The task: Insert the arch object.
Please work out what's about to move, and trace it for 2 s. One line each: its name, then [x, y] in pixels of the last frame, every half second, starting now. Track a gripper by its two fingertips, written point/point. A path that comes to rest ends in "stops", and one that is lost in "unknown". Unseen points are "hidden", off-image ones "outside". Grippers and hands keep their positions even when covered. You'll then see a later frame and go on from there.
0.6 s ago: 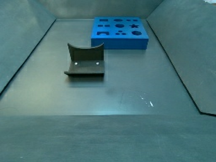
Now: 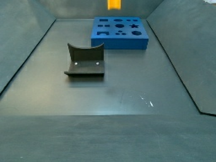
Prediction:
yellow arch block: [114, 1] [113, 9] [106, 19] [102, 24] [101, 31]
robot gripper: outside [105, 6]/[121, 5] [99, 18]/[114, 17] [94, 23]/[109, 23] [94, 30]/[108, 30]

